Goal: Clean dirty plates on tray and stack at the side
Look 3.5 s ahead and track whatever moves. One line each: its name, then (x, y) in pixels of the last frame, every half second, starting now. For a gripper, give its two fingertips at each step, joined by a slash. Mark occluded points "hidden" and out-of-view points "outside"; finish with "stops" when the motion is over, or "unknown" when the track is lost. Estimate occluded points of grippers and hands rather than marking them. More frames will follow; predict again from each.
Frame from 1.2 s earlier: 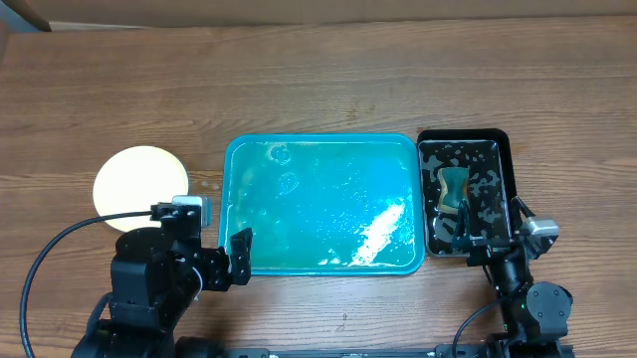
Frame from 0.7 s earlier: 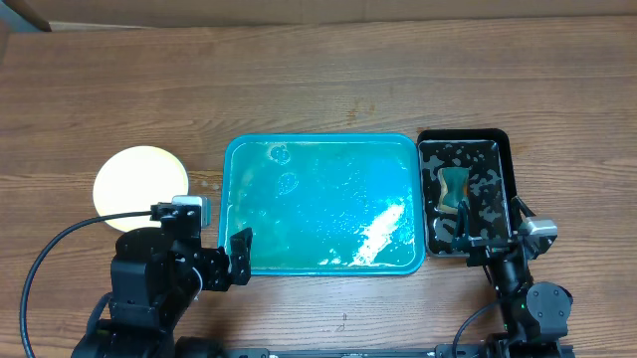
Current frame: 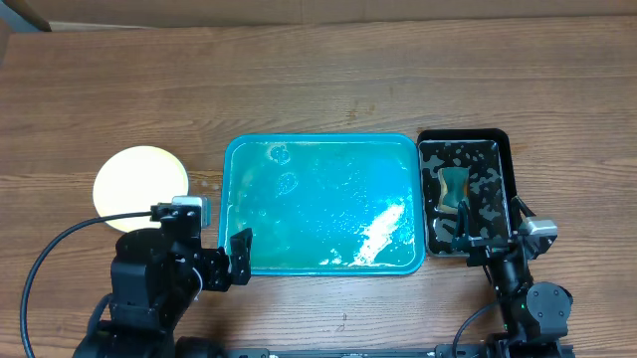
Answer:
robot's left gripper: (193, 229)/(249, 231) (187, 220)/(239, 219) (179, 198)/(235, 203) (193, 207)/(245, 214) stops

